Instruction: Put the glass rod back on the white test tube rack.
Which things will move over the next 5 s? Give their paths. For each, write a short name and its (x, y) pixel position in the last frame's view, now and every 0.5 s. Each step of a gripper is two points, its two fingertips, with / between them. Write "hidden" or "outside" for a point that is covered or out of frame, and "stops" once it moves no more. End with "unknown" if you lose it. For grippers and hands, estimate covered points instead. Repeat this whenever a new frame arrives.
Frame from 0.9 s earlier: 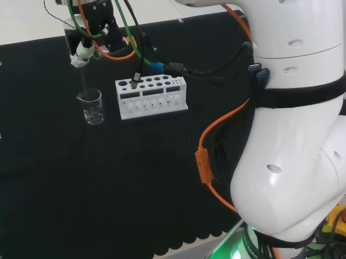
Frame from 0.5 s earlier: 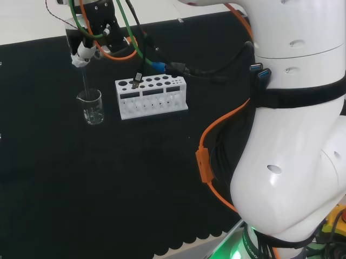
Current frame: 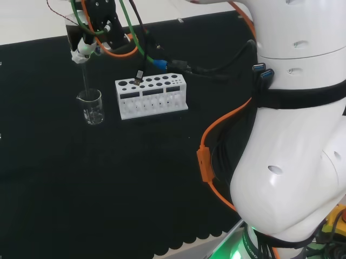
clear glass rod: (85, 79) (86, 77) (88, 68) (98, 58) (108, 48) (120, 42) (130, 42) (131, 44) (129, 47) (130, 48) (135, 49)
robot gripper with white fingertips: (78, 57)/(81, 60) (79, 55)/(82, 59) (81, 44)/(84, 48) (91, 34)/(95, 37) (102, 23)/(105, 26) (115, 17)/(119, 21) (125, 17)/(128, 20) (127, 19)/(129, 23) (124, 23)/(127, 26) (126, 23)/(129, 26) (131, 24)/(134, 27)

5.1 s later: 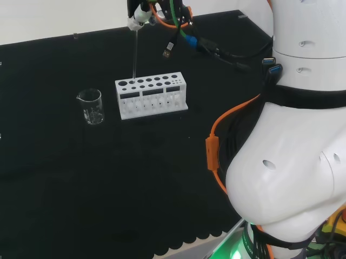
clear glass rod: (136, 49) (135, 56) (134, 59) (134, 62) (134, 64) (134, 66) stops
robot gripper with white fingertips: (132, 24)/(135, 28) (132, 31)/(135, 35) (129, 35)/(131, 38) (130, 37)/(132, 41) (130, 40)/(133, 44) (130, 40)/(133, 46) (129, 39)/(135, 47) (127, 35)/(135, 46) (126, 22)/(133, 40) (130, 20)/(137, 38) (135, 18)/(141, 35)

